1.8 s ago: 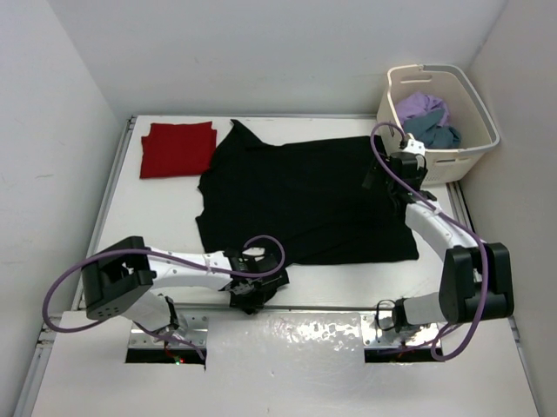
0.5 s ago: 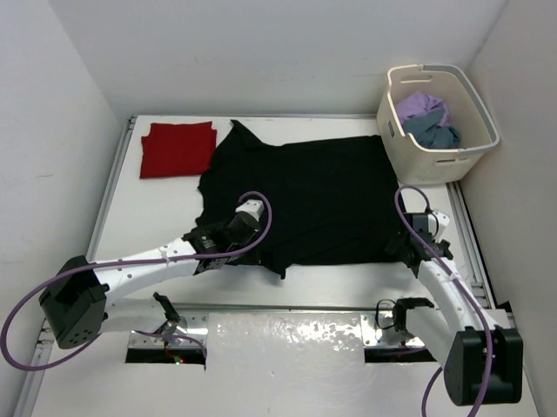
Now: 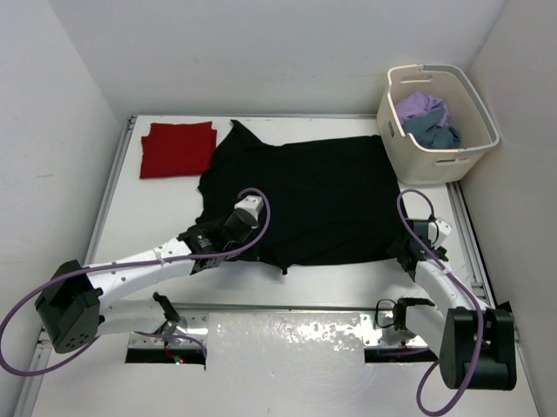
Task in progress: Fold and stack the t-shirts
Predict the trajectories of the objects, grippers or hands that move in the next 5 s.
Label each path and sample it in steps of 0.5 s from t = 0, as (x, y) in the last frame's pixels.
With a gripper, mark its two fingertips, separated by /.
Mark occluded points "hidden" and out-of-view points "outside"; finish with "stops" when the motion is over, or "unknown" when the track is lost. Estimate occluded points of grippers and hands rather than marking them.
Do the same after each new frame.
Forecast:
black t-shirt: (298, 200) (298, 199) (298, 198) (298, 196) (299, 188) (299, 182) (299, 181) (299, 185) (299, 210) (299, 235) (298, 243)
robot's left gripper: (258, 249)/(260, 249) (258, 243)/(259, 243) (255, 237)/(257, 237) (255, 229)/(256, 229) (245, 186)/(247, 186) (242, 169)/(244, 169) (224, 169)/(251, 165) (227, 193)/(253, 188) (231, 205)/(255, 195) (225, 251)/(251, 236) (216, 189)/(243, 174)
robot's right gripper: (398, 252)/(418, 266) (398, 250)/(417, 264) (405, 254)/(406, 255) (399, 259)/(399, 259) (398, 218)/(399, 218) (391, 181)/(392, 181) (372, 173)/(390, 177) (357, 182)/(384, 187) (358, 201)/(384, 209) (366, 244)/(393, 257) (373, 202)/(402, 214)

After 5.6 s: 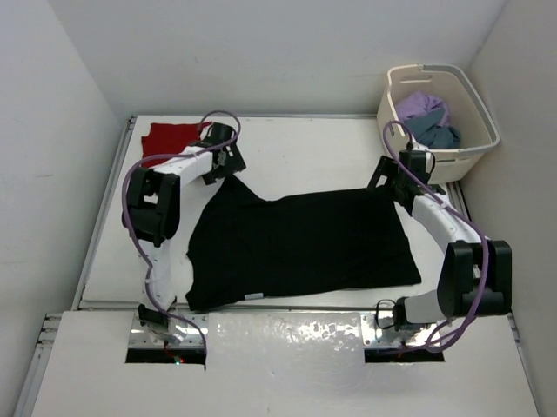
black t-shirt: (298, 243) (298, 243) (298, 243) (298, 243) (298, 245) (300, 248) (304, 258) (305, 263) (303, 264) (302, 262) (306, 243)
robot's left gripper: (216, 180)/(238, 171) (230, 171)/(232, 169) (229, 169)/(230, 169) (226, 169)/(227, 168) (221, 172)/(222, 172) (212, 199)/(213, 198) (208, 252)/(209, 251) (214, 291)/(216, 290) (209, 249)/(241, 237) (224, 262)/(253, 252) (232, 214)/(259, 204)
robot's right gripper: (372, 184)/(401, 195) (372, 188)/(401, 198) (368, 174)/(394, 185) (376, 185)/(393, 191) (387, 192)/(388, 192) (394, 188)/(395, 188) (399, 201)/(400, 201) (400, 221)/(402, 222) (386, 205)/(417, 214) (354, 216)/(382, 224) (351, 232)/(379, 239)

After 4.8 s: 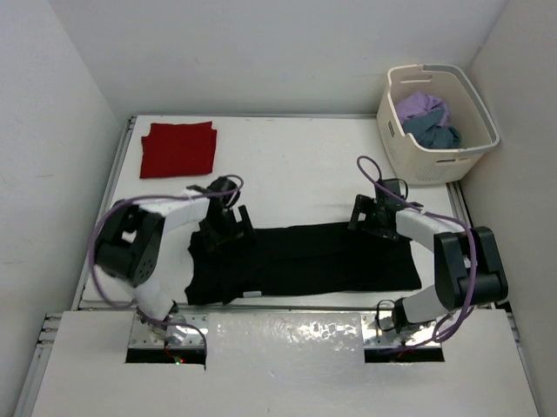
black t-shirt: (302, 261) (311, 214) (302, 211) (292, 210) (289, 211) (288, 211) (288, 211) (288, 211) (287, 205) (284, 186) (280, 169)
robot's left gripper: (224, 257)/(252, 245) (270, 142)/(292, 136) (288, 128)/(303, 123) (293, 125)/(308, 121) (281, 53)/(302, 51) (250, 207)/(279, 200) (240, 293)/(265, 287) (263, 298)/(271, 296) (275, 284)/(276, 284) (269, 242)/(270, 242) (257, 182)/(258, 182)
robot's right gripper: (351, 228)/(379, 235) (329, 251)/(355, 252) (292, 295)/(308, 283) (288, 281)/(305, 266) (306, 251)/(332, 237) (327, 254)/(354, 249) (323, 283)/(346, 280) (325, 286)/(336, 285) (331, 281)/(332, 281) (321, 232)/(322, 232) (315, 176)/(316, 176)

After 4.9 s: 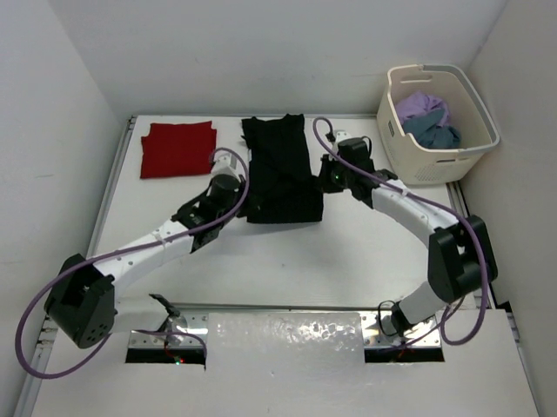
robot's left gripper: (259, 197)/(261, 196) (257, 171)/(258, 170) (258, 166)/(259, 166) (245, 159)/(269, 153) (267, 172)/(290, 169) (264, 205)/(286, 203) (261, 203)/(285, 205) (273, 215)/(294, 219) (276, 217)/(295, 222) (276, 216)/(295, 221) (268, 173)/(292, 175)
robot's right gripper: (316, 184)/(317, 184) (310, 168)/(310, 168) (304, 165)/(305, 165) (293, 157)/(312, 158) (292, 171)/(315, 172) (284, 200)/(304, 204) (289, 206)/(310, 209) (283, 171)/(304, 173) (270, 168)/(288, 171) (269, 139)/(289, 141) (307, 132)/(332, 131)

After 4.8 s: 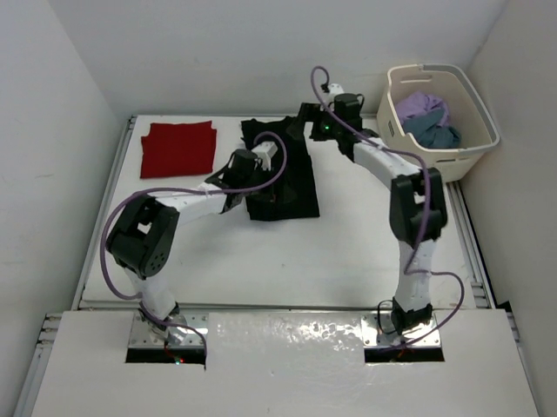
black t-shirt: (279, 169) (279, 169) (279, 169) (279, 169) (279, 169) (279, 169) (279, 171) (281, 181) (286, 188) (291, 184) (289, 179)
robot's left gripper: (273, 192)/(296, 196) (265, 172)/(288, 174) (262, 167)/(285, 170) (257, 155)/(283, 157) (236, 232)/(261, 227) (253, 221)/(263, 219) (258, 220)/(259, 219) (260, 229)/(261, 229) (273, 206)/(274, 206) (268, 180)/(269, 180) (263, 163)/(264, 162)
robot's right gripper: (289, 130)/(312, 130) (313, 156)/(338, 155) (315, 172)/(340, 172) (315, 187)/(340, 184) (306, 211)/(329, 212) (307, 208)/(322, 210) (308, 212)/(318, 213) (316, 227)/(317, 227) (321, 213)/(322, 213) (327, 170)/(327, 171) (316, 147)/(316, 147)

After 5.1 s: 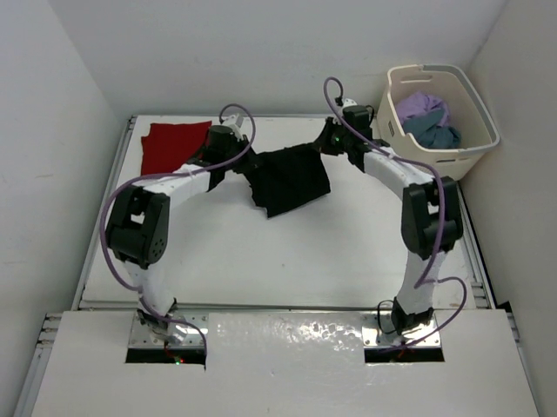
black t-shirt: (288, 178) (279, 168) (278, 168) (281, 173) (281, 192) (282, 212) (282, 226) (281, 224) (278, 218) (275, 213) (274, 211)
robot's left gripper: (261, 162)/(262, 162) (246, 155)/(260, 149) (251, 144)/(270, 138) (264, 179)/(281, 174) (266, 217)/(283, 216) (262, 179)/(278, 179) (266, 194)/(267, 194) (267, 191)/(268, 192) (260, 181)/(262, 181) (250, 189)/(252, 189) (232, 177)/(257, 170)
robot's right gripper: (313, 145)/(314, 145) (280, 130)/(298, 132) (291, 126)/(315, 124) (281, 169)/(302, 170) (281, 227)/(302, 224) (312, 213)/(337, 210) (311, 211)/(331, 210) (315, 203)/(315, 203) (312, 190)/(313, 190) (299, 187)/(305, 187) (295, 169)/(318, 166)

